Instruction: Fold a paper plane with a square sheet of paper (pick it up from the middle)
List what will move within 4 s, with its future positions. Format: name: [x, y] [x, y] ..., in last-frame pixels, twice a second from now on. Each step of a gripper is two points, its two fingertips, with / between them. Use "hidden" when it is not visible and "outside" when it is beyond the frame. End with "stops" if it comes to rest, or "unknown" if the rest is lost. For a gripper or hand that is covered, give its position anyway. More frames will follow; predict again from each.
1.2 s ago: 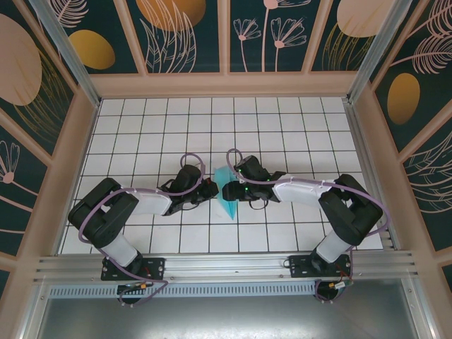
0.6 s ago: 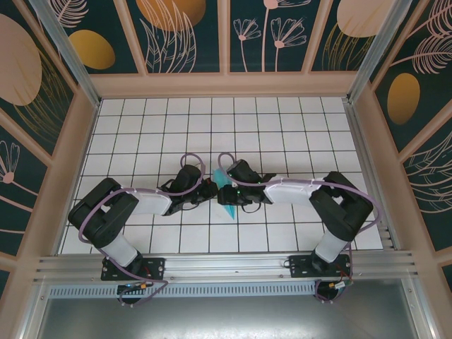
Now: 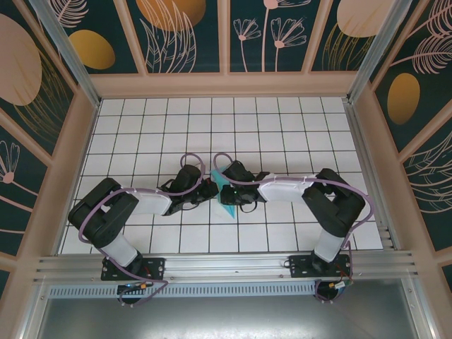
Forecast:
turquoise paper plane: [225, 189] [232, 175] [238, 165] [242, 158] [245, 153] stops
robot's left gripper: [218, 189]/[218, 189] [196, 182]/[209, 175] [182, 183]/[200, 172] [176, 182]/[195, 171] [141, 152]/[164, 141] [107, 168]/[130, 154] [107, 166]/[132, 156] [118, 157]/[143, 151] [116, 157]/[141, 150]
robot's right gripper: [225, 199]/[230, 199] [232, 183]/[233, 183] [244, 163]/[246, 163] [242, 162]/[247, 162] [255, 130]/[273, 135] [325, 147]/[348, 162] [321, 153]/[344, 164] [309, 149]/[332, 154] [306, 151]/[330, 156]

